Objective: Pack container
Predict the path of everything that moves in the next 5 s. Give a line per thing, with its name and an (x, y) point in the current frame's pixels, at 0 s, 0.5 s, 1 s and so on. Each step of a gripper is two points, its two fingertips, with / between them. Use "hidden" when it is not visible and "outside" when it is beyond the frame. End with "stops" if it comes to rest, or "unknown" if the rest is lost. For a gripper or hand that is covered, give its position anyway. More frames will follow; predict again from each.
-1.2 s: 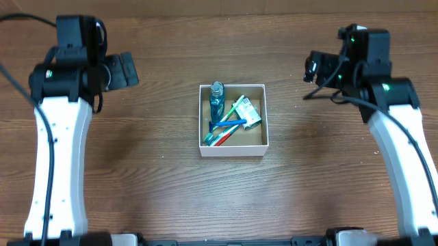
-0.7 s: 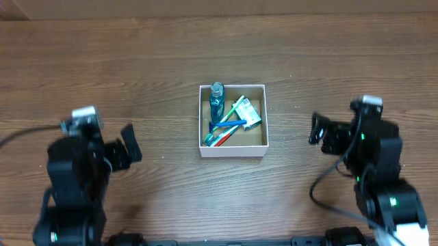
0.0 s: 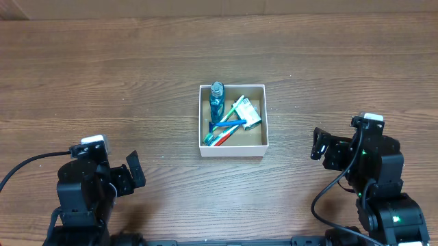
robot's left gripper: (95, 162)/(135, 153) (95, 163)/(135, 154) (95, 163)/(135, 154) (95, 163)/(135, 154) (95, 163)/(135, 154) (95, 163)/(135, 154) (97, 167)/(137, 160) (109, 140)/(148, 141) (115, 144)/(152, 145) stops
robot's right gripper: (316, 130)/(353, 136) (322, 139)/(361, 144) (320, 138)/(357, 138) (310, 138)/(345, 137) stops

